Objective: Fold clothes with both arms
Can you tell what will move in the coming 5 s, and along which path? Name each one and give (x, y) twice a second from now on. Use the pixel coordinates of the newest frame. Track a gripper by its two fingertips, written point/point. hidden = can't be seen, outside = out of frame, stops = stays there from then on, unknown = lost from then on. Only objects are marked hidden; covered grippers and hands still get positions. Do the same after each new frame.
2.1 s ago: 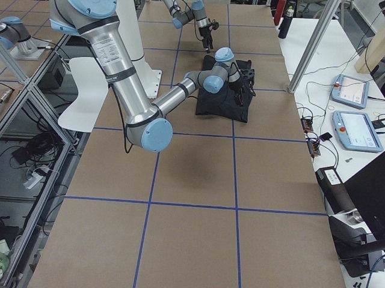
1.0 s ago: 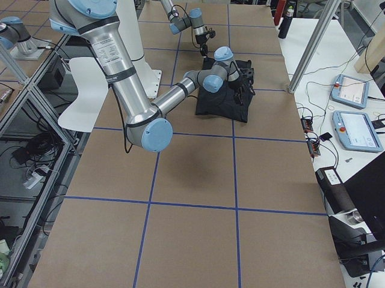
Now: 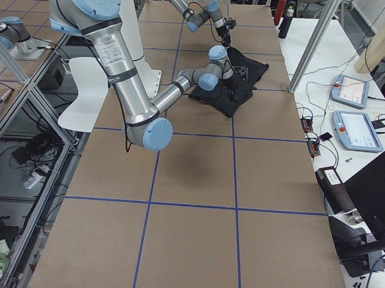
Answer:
black garment: (229, 82) (236, 80) (242, 77) (249, 75) (249, 75) (249, 75) (249, 75) (249, 75) (248, 75) stops
robot's left gripper: (235, 51)/(234, 51) (259, 50)/(259, 50) (264, 42)/(263, 45) (254, 32)/(250, 38) (251, 31)/(247, 36) stops
robot's right gripper: (236, 89)/(235, 101) (235, 88)/(234, 100) (232, 87)/(231, 99) (239, 80)/(237, 92) (248, 80)/(245, 91) (249, 86)/(247, 95) (249, 89)/(247, 97) (247, 90)/(246, 96) (247, 91)/(246, 94) (244, 86)/(244, 86) (226, 85)/(225, 86)

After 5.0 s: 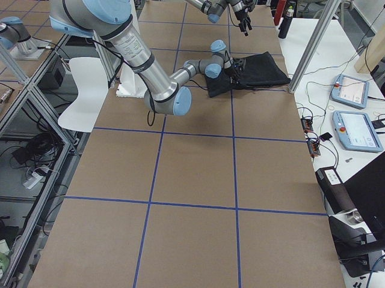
black garment: (247, 74) (238, 78) (230, 82) (226, 84) stops
robot's right gripper: (227, 85)/(227, 85) (214, 91)/(214, 91) (214, 86)/(213, 92) (217, 77)/(215, 86) (210, 86)/(209, 92) (204, 89)/(203, 94) (204, 92)/(203, 97) (206, 95)/(206, 99) (202, 99)/(202, 103) (203, 95)/(203, 100) (210, 85)/(210, 92)

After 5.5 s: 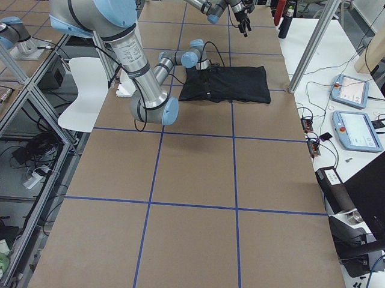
robot's left gripper: (250, 32)/(246, 38) (250, 32)/(246, 38) (250, 32)/(246, 38) (250, 32)/(246, 38) (250, 32)/(246, 38) (247, 34)/(245, 39) (223, 45)/(221, 47) (203, 56)/(203, 59) (194, 62)/(193, 67) (191, 67)/(191, 71) (190, 70)/(189, 73)
robot's right gripper: (209, 92)/(209, 98) (207, 93)/(208, 98) (207, 97)/(208, 102) (216, 103)/(219, 107) (221, 107)/(223, 112) (224, 92)/(224, 100) (221, 87)/(220, 98) stops

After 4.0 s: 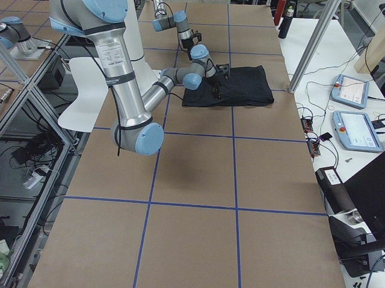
robot's left gripper: (194, 62)/(193, 67) (191, 67)/(191, 71) (190, 69)/(189, 73) stops
robot's right gripper: (220, 87)/(220, 99) (220, 87)/(220, 99) (220, 88)/(220, 100) (220, 88)/(220, 100) (220, 88)/(220, 100) (220, 87)/(219, 100) (214, 87)/(210, 99) (203, 88)/(197, 98) (200, 92)/(195, 101) stops

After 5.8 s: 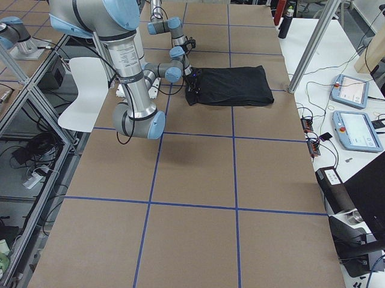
black garment: (228, 86) (223, 84) (219, 83) (217, 81) (219, 80) (220, 78) (225, 80) (230, 83) (231, 84) stops
robot's left gripper: (188, 71)/(188, 71) (188, 69)/(188, 69) (185, 57)/(185, 57) (184, 50)/(184, 50) (197, 46)/(197, 46) (214, 46)/(214, 46) (233, 49)/(233, 49) (243, 56)/(243, 56) (244, 59)/(245, 60) (244, 54)/(243, 59) (242, 46)/(239, 52)
robot's right gripper: (199, 95)/(199, 95) (201, 92)/(200, 92) (196, 81)/(196, 81) (186, 71)/(185, 72) (195, 73)/(194, 74) (208, 68)/(208, 69) (224, 72)/(224, 72) (238, 78)/(237, 78) (242, 81)/(242, 81) (250, 71)/(246, 79) (238, 72)/(235, 82)

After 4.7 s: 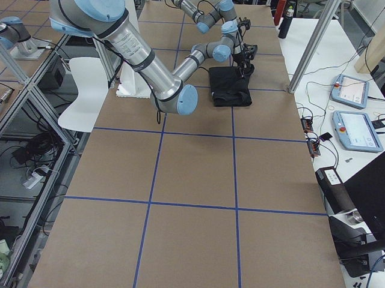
robot's left gripper: (243, 49)/(241, 56) (242, 45)/(239, 51) (242, 44)/(240, 50) (242, 44)/(240, 50) (242, 44)/(239, 50) (242, 43)/(239, 48) (243, 28)/(239, 35) outside/(238, 6) outside outside outside
robot's right gripper: (248, 69)/(244, 79) (235, 76)/(232, 85) (234, 85)/(233, 90) (245, 90)/(245, 90) (263, 91)/(263, 92) (267, 82)/(267, 89) (259, 83)/(260, 93) (245, 108)/(250, 120) (226, 152)/(233, 169) (197, 188)/(200, 209) (198, 186)/(200, 207)

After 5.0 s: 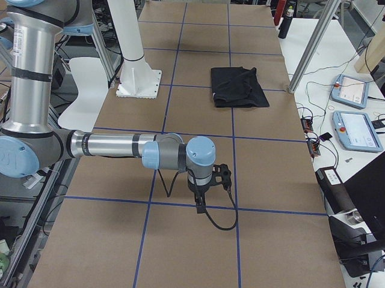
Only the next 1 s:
robot's right gripper: (197, 188)/(199, 209) (202, 175)/(203, 195) (201, 175)/(202, 195)

